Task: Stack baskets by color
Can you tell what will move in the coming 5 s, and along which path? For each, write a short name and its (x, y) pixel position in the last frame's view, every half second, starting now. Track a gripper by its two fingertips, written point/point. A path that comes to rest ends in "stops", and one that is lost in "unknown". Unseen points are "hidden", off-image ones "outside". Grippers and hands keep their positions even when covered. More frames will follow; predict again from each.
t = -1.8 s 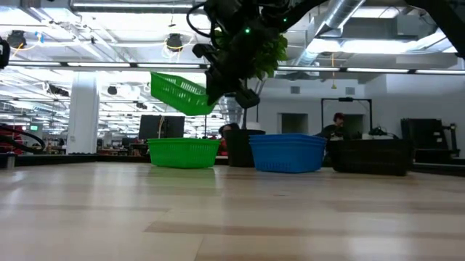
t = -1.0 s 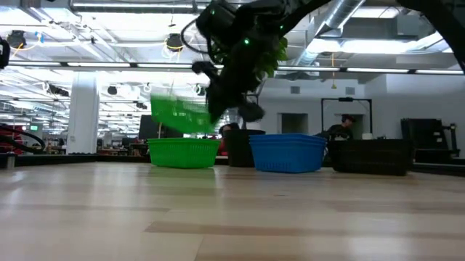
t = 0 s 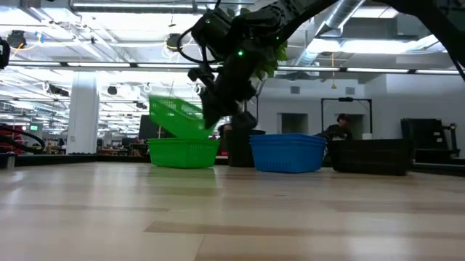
green plastic basket: (182, 118) (182, 123) (182, 135) (183, 145) stops
right gripper: (206, 129)/(209, 128) (206, 132)/(209, 131) (207, 132)/(211, 135) (203, 126)/(211, 134) outside outside outside outside outside (354, 64)/(353, 80) (354, 57)/(352, 72)
left gripper: outside outside outside outside outside outside outside outside outside (53, 9)/(70, 24) (75, 22)/(88, 38)

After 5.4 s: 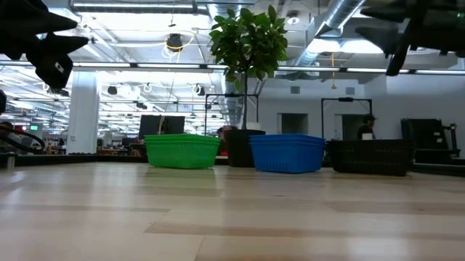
right gripper: (359, 12)/(354, 30) outside (403, 33)/(387, 49) (405, 33)/(388, 46) stops
left gripper: (78, 24)/(89, 40) (77, 22)/(89, 39) (86, 31)/(96, 44) (90, 33)/(98, 46) (64, 27)/(76, 41) (32, 19)/(46, 34) (18, 15)/(35, 30) (41, 21)/(60, 37) (75, 27)/(92, 40) (85, 26)/(102, 40) (57, 8)/(75, 29)

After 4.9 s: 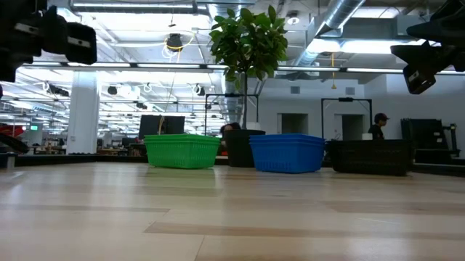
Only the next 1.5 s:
left gripper: (55, 7)/(74, 26) (65, 13)/(77, 42) stops

